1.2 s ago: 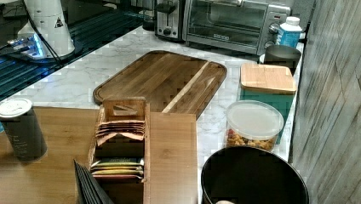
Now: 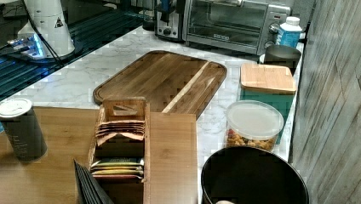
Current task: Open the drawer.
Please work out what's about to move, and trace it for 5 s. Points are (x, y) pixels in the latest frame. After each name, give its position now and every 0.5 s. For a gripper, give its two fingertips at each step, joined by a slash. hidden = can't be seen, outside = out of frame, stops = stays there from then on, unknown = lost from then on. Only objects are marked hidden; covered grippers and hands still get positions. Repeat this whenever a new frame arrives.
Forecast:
black robot gripper: (167, 23)/(178, 9) (145, 39)/(158, 25) (124, 56)/(138, 41) (122, 81)/(130, 67) (119, 98)/(123, 84) (112, 101)/(119, 88) (107, 104)/(117, 92) (103, 108)/(116, 95) (99, 111)/(116, 99) (100, 113)/(115, 102) (105, 112)/(114, 106)

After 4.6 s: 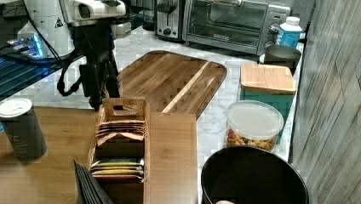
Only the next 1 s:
black robot gripper: (100, 113)/(115, 103) (106, 111)/(113, 107) (110, 107)/(114, 104)

